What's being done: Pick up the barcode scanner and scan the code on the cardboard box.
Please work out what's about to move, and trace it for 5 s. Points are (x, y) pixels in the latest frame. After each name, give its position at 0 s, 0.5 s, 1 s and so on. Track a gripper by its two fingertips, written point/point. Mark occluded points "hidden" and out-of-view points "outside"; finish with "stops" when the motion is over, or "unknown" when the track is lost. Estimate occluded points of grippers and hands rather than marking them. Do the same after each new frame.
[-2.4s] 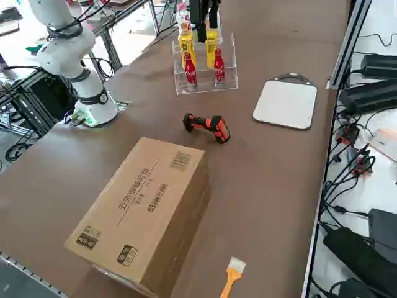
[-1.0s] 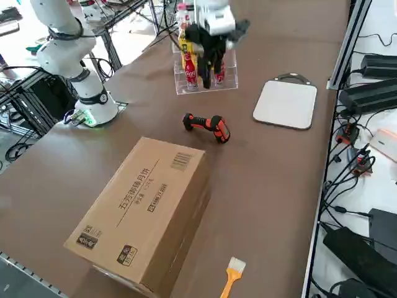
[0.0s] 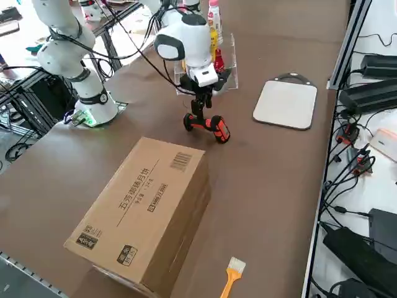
black and orange barcode scanner: (208, 127) (208, 127) (208, 127) (208, 127) (208, 119) (207, 103) (207, 86) (181, 95) (169, 108) (162, 121) (156, 135)
gripper: (201, 121)/(210, 107) (198, 125)/(207, 112) (196, 130)/(204, 117) (195, 132)/(203, 119) (197, 130)/(201, 124) (199, 125)/(203, 119) (192, 94)/(197, 88) (168, 97)/(174, 89) (137, 130)/(144, 120) (137, 143)/(144, 132) (137, 146)/(143, 135)

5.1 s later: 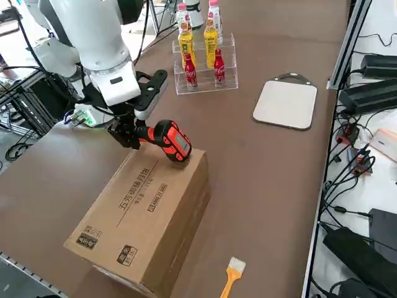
black and orange barcode scanner: (154, 138) (156, 135) (168, 127) (189, 116) (211, 104) (213, 111) (209, 121) (208, 123) stops
gripper: (137, 146)/(143, 135) (137, 146)/(143, 135) (151, 126)/(158, 116) (189, 89)/(195, 81) (205, 101)/(210, 94) (200, 120)/(204, 113) (198, 126)/(202, 120) (197, 127)/(201, 121) (199, 127)/(207, 114) (205, 99)/(214, 84) (193, 56)/(207, 40)

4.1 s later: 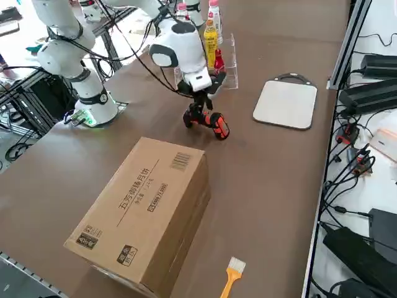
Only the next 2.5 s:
gripper: (203, 123)/(211, 109) (202, 88)/(212, 73) (191, 50)/(206, 34) (186, 53)/(203, 37) (183, 57)/(198, 41) (184, 50)/(198, 34)

